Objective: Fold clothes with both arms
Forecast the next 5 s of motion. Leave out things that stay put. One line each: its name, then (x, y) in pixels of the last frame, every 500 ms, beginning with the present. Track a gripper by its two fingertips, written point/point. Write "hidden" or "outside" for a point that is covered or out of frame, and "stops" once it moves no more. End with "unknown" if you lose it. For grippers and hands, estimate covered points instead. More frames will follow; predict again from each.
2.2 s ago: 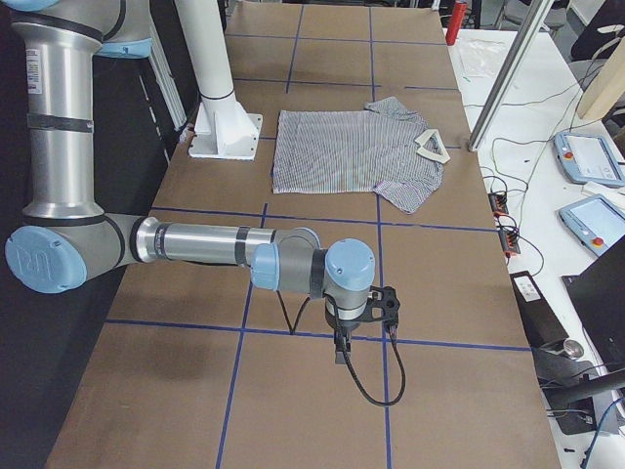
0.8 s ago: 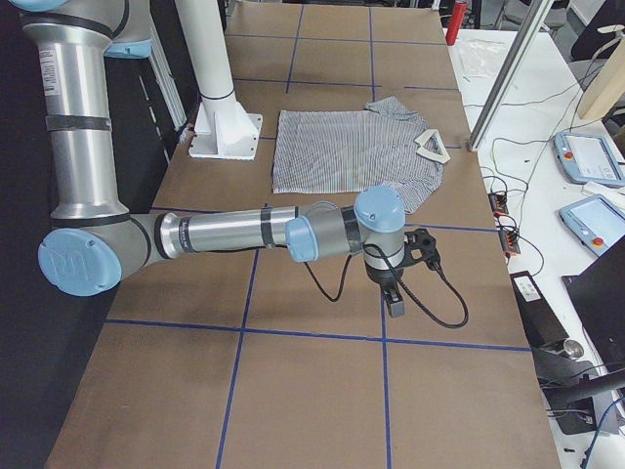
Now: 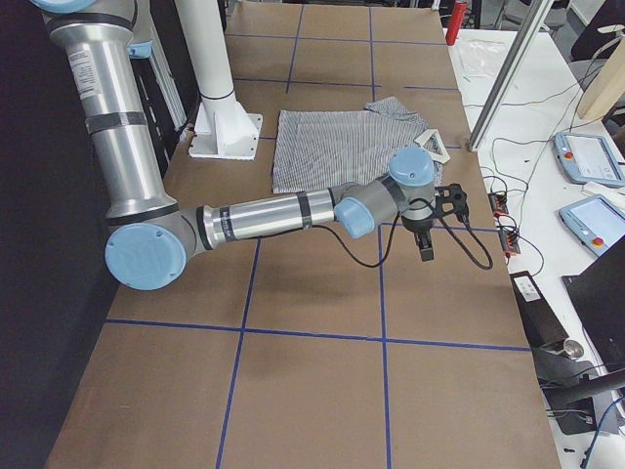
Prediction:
robot's right gripper: (418, 228)/(426, 257) (427, 189)/(428, 208) (420, 189)/(419, 206) (411, 195)/(411, 210) (410, 201)/(410, 215) (410, 203)/(410, 216) (409, 206)/(409, 217) (409, 210)/(409, 213) (414, 196)/(414, 196) (413, 171)/(413, 171) (411, 164)/(411, 164)

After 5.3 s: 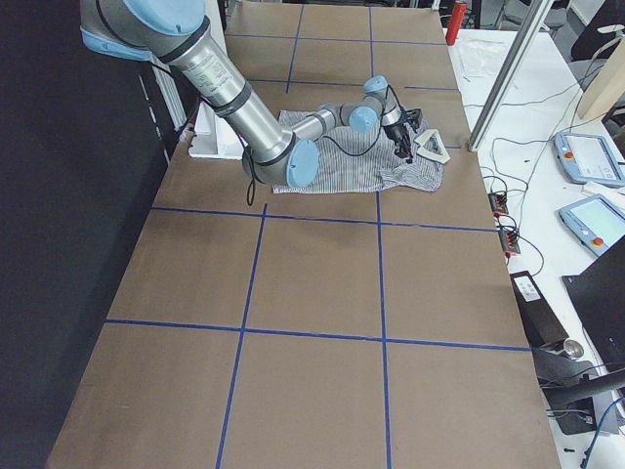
robot's left gripper: outside outside outside (408, 38)/(403, 47) (395, 72)/(396, 79) (393, 90)/(395, 97) (396, 92)/(397, 101) (395, 93)/(396, 101) (394, 95)/(395, 103) stops
robot's right gripper: (411, 161)/(410, 163) (418, 136)/(417, 148) (439, 135)/(442, 154) (445, 173)/(455, 197) (440, 213)/(453, 241) (438, 217)/(452, 245) (437, 219)/(450, 247) stops

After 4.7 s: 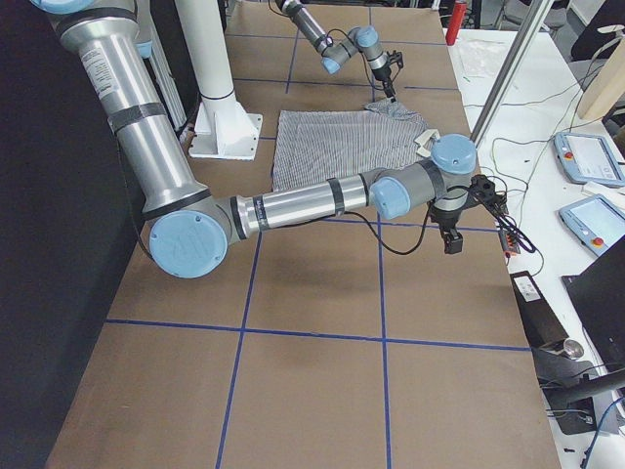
robot's left gripper: (392, 97)/(393, 104) (393, 101)/(393, 101) (396, 99)/(396, 99) (398, 107)/(398, 107) (400, 117)/(400, 117) (392, 103)/(393, 114) (370, 87)/(368, 96) (336, 89)/(333, 96) (307, 99)/(305, 107) (292, 106)/(291, 113) (288, 108)/(287, 115)
robot's right gripper: (435, 223)/(448, 251) (435, 223)/(448, 251) (435, 222)/(448, 251) (435, 222)/(448, 250) (437, 221)/(449, 249) (435, 208)/(446, 236) (399, 169)/(402, 195) (340, 157)/(337, 179) (304, 156)/(299, 176) stops

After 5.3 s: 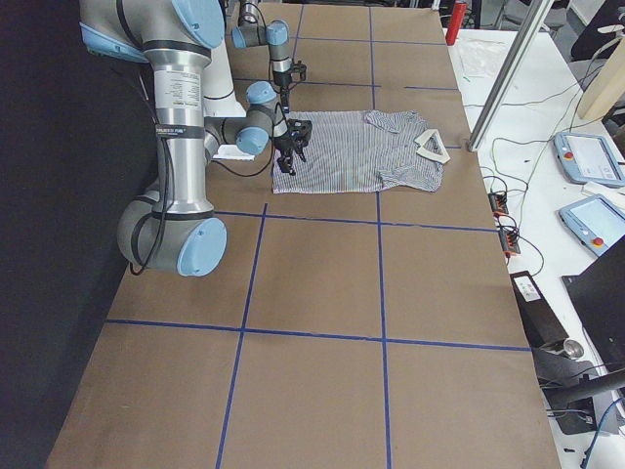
robot's right gripper: (299, 155)/(294, 175) (299, 155)/(294, 174) (299, 155)/(294, 174) (299, 155)/(294, 174) (299, 155)/(294, 174) (298, 157)/(292, 176) (290, 166)/(284, 182) (285, 178)/(280, 191) (285, 183)/(280, 195) (285, 184)/(281, 194) (283, 187)/(283, 189)

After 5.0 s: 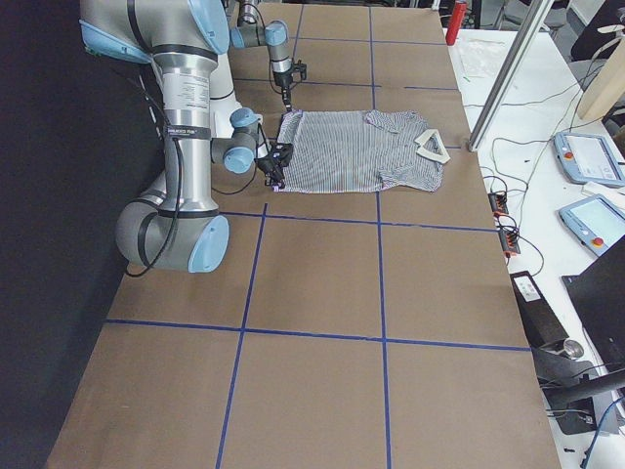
striped polo shirt: (355, 152) (355, 151) (351, 144) (359, 145) (369, 148) (372, 150) stops
robot's left gripper: (290, 113)/(290, 113) (290, 108)/(290, 108) (282, 78)/(282, 78) (304, 61)/(304, 61) (346, 66)/(346, 66) (376, 79)/(376, 79) (390, 96)/(390, 96) (394, 102)/(394, 102) (393, 102)/(393, 103) (386, 95)/(384, 103) (354, 98)/(351, 106)
robot's right gripper: (283, 187)/(283, 189) (284, 178)/(284, 178) (277, 141)/(277, 141) (290, 124)/(290, 124) (337, 127)/(337, 127) (380, 144)/(380, 144) (405, 166)/(405, 166) (408, 178)/(408, 178) (408, 181)/(408, 182) (414, 170)/(413, 185) (414, 169)/(415, 186)

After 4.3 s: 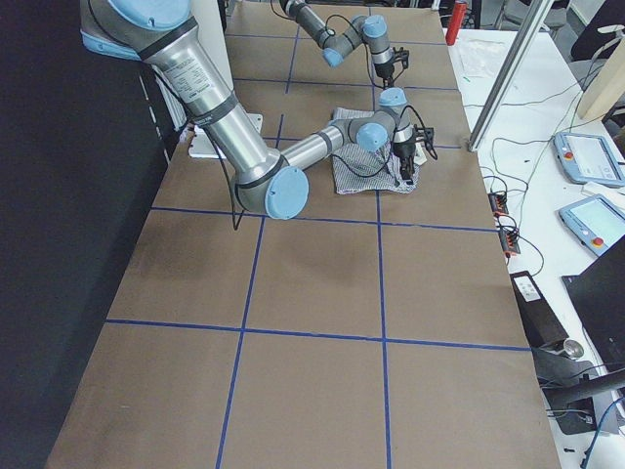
striped polo shirt: (376, 151) (376, 151) (376, 151) (376, 151) (376, 149) (377, 144) (383, 137) (392, 130) (398, 125) stops
robot's left gripper: (392, 99)/(391, 104) (367, 93)/(364, 103) (341, 107)/(340, 113) (337, 112)/(336, 116) (333, 115)/(333, 116) (351, 103)/(351, 103) (397, 89)/(397, 89) (428, 87)/(428, 87) (432, 70)/(429, 80) (429, 65)/(425, 77) (429, 65)/(424, 78)
robot's right gripper: (412, 175)/(410, 184) (414, 168)/(415, 185) (414, 170)/(415, 187) (414, 170)/(415, 188) (414, 170)/(415, 188) (414, 170)/(415, 188) (414, 170)/(415, 188) (414, 168)/(414, 186) (410, 149)/(408, 166) (406, 136)/(402, 148) (404, 140)/(398, 152)

